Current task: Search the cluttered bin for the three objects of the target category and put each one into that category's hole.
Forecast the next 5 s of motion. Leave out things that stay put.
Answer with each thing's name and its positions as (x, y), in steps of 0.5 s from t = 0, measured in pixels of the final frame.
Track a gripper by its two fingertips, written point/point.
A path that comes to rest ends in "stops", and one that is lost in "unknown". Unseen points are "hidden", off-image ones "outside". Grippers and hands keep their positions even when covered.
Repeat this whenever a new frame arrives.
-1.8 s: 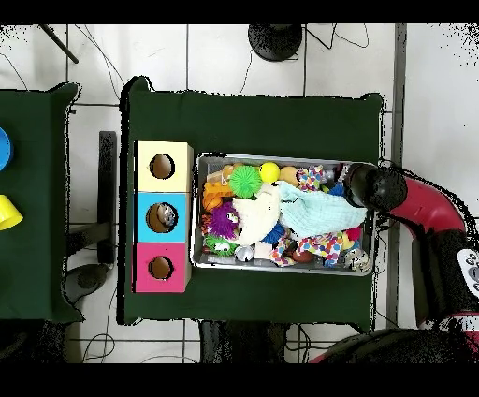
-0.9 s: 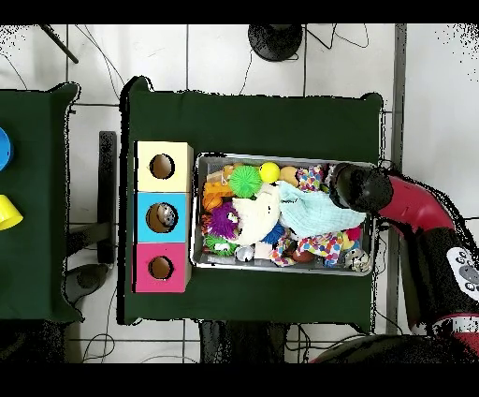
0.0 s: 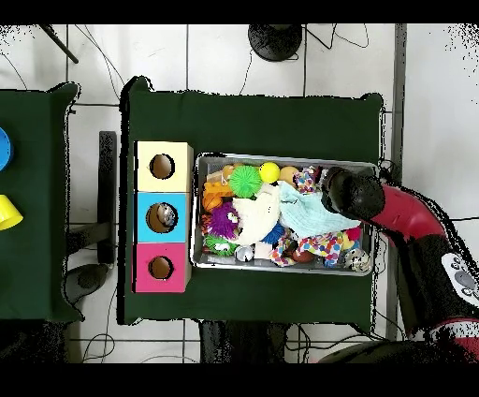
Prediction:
polka-dot fabric pouch: (307, 180) (305, 181) (306, 185) (311, 189) (314, 185) (316, 181) stops
gripper: (320, 170)/(333, 173) (317, 172)/(330, 175) (317, 177)/(330, 180) (327, 185)/(340, 189) (334, 191)/(347, 195) (330, 194)/(342, 198) (328, 194)/(340, 198) (328, 186)/(341, 190) (326, 179)/(339, 184) (328, 182)/(341, 187) (326, 186)/(338, 191)

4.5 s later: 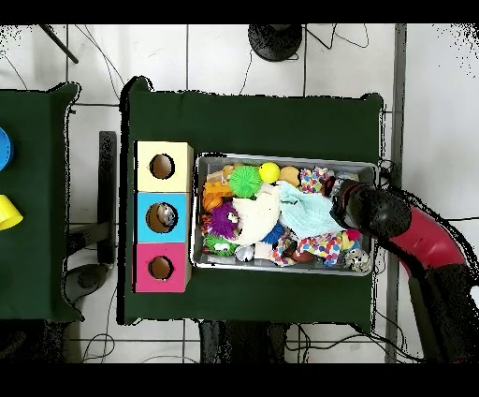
gripper: (328, 182)/(341, 187) (326, 186)/(338, 191) (324, 188)/(336, 193) (332, 182)/(345, 188) (344, 173)/(357, 178) (350, 165)/(363, 171) (346, 169)/(359, 174) (343, 173)/(356, 177) (341, 172)/(354, 175) (341, 174)/(354, 178) (340, 176)/(353, 180)

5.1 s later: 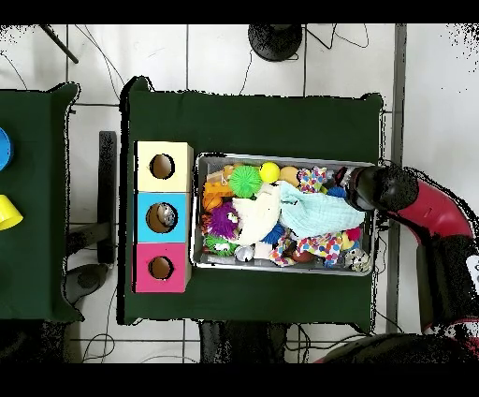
gripper: (340, 176)/(353, 180) (344, 170)/(357, 174) (347, 168)/(360, 172) (348, 168)/(360, 171) (346, 173)/(346, 173) (344, 173)/(344, 173) (342, 172)/(354, 176) (342, 172)/(355, 176) (345, 170)/(359, 174) (348, 170)/(361, 175) (343, 176)/(356, 180)

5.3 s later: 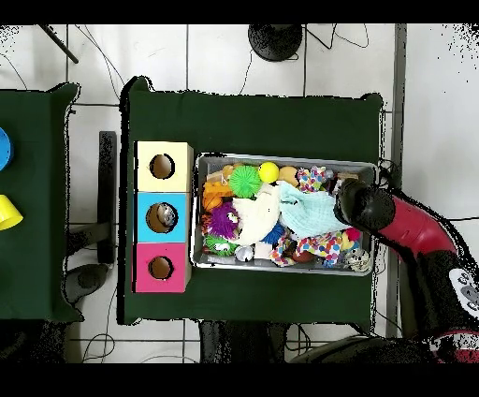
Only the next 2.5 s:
light blue cloth: (316, 212) (314, 212) (310, 214) (307, 214) stops
gripper: (338, 182)/(351, 186) (339, 196)/(351, 201) (338, 206)/(351, 211) (335, 211)/(347, 217) (330, 215)/(342, 222) (322, 218)/(334, 225)

